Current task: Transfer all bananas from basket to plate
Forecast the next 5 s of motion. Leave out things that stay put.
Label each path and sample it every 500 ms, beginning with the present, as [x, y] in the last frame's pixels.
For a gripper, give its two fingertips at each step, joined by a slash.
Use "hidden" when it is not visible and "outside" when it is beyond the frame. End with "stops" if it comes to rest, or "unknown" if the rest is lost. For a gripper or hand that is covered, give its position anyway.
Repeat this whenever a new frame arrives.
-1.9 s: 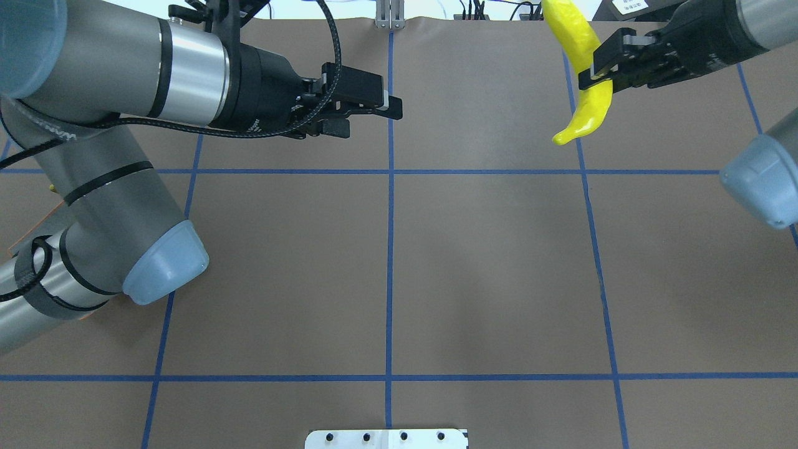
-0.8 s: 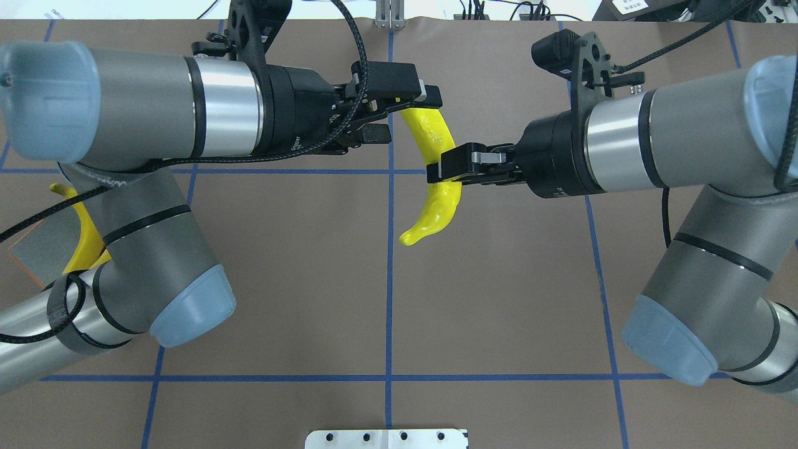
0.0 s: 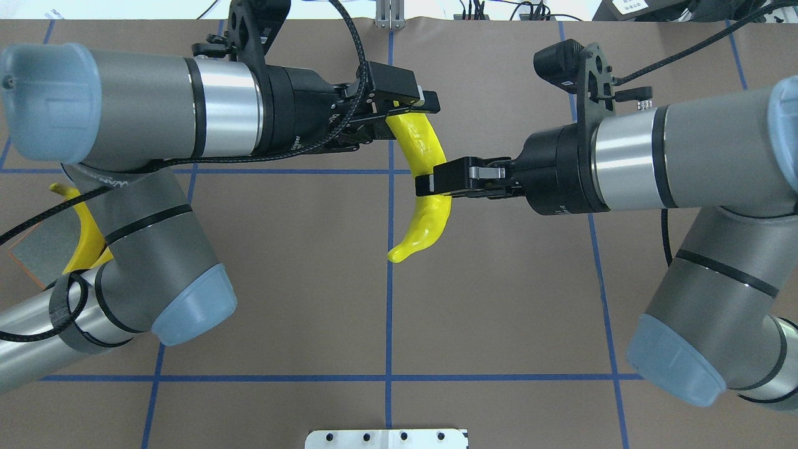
yellow banana: [426, 175] [425, 175] [420, 175] [399, 176] [298, 222] [225, 242] [174, 240] [135, 239] [124, 236] stops
robot's left gripper: [398, 127]/[436, 99] [412, 120]/[432, 106] [411, 121]/[431, 107] [380, 136]/[398, 125] [297, 184]/[313, 177] [222, 206]/[238, 200] [177, 207]/[194, 203] [129, 203]/[146, 202] [134, 202]/[150, 201] [107, 187]/[144, 185] [51, 145]/[86, 140]
robot's right gripper: [417, 188]/[439, 189] [414, 191]/[436, 191] [412, 188]/[445, 190] [471, 147]/[516, 158] [550, 100]/[594, 112] [660, 94]/[703, 96] [751, 96]/[792, 88] [783, 101]/outside outside outside outside

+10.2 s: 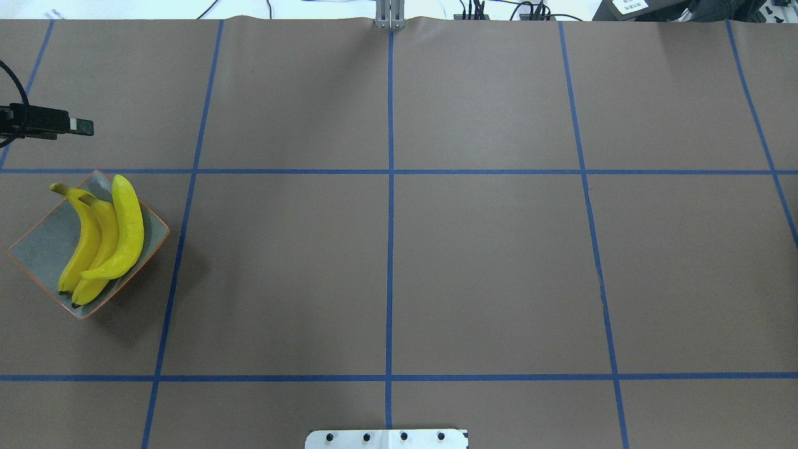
yellow banana with dark tip: hidden hidden hidden [747, 27] [635, 31] [540, 73] [474, 112] [429, 144] [408, 165] [395, 172] [385, 177]
robot's left gripper: [58, 132]/[92, 129] [60, 131]/[94, 127] [81, 130]/[115, 128] [178, 130]/[209, 130] [252, 124]/[285, 116] [292, 122]/[327, 108] [332, 133]/[369, 115] [356, 149]/[395, 132] [355, 146]/[395, 128] [355, 146]/[395, 128] [366, 161]/[404, 146]
robot's right gripper: outside outside outside outside outside [562, 7]/[573, 27] [488, 41]/[501, 61] [447, 67]/[463, 86] [428, 91]/[445, 110] [407, 97]/[426, 116] [402, 97]/[421, 115]

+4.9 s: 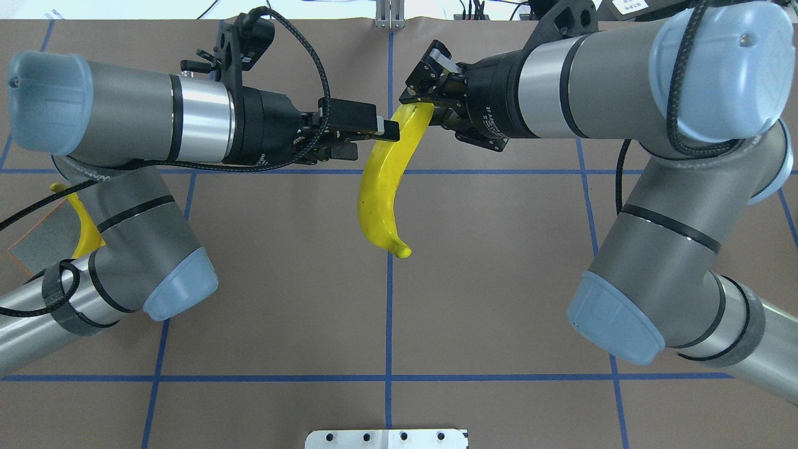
yellow banana with dark tip: [385, 177] [385, 176] [387, 172] [368, 171] [291, 188] [205, 209] [137, 214] [102, 218] [79, 222] [80, 228] [81, 231]
robot's left gripper: [364, 157]/[402, 141] [377, 174]/[409, 163] [386, 175]/[405, 169] [379, 180]/[394, 175] [303, 197]/[316, 195] [210, 210]/[220, 217] [136, 215]/[143, 229] [99, 211]/[103, 228] [89, 210]/[90, 228] [84, 198]/[86, 232] [40, 152]/[55, 193]
robot's right gripper: [403, 97]/[421, 116] [402, 97]/[420, 115] [402, 95]/[421, 113] [408, 62]/[455, 104] [490, 58]/[538, 92] [589, 80]/[637, 95] [725, 94]/[774, 91] outside outside outside outside

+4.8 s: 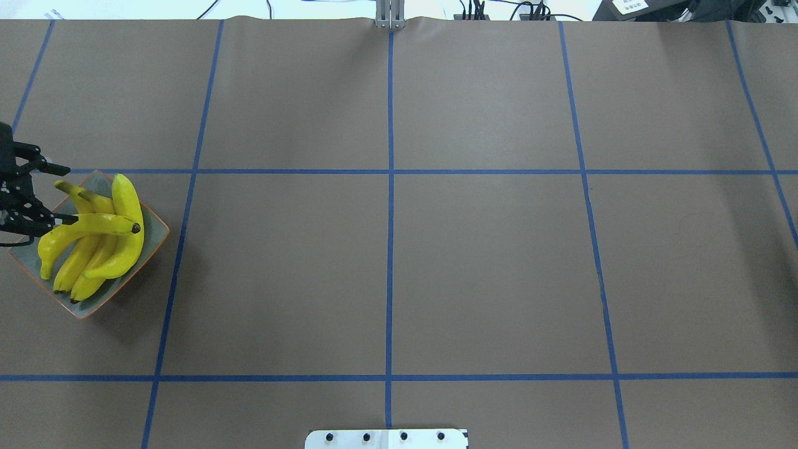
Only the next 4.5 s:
robot's left gripper: [67, 173]/[75, 218] outside/[9, 162] outside outside outside outside outside outside outside outside

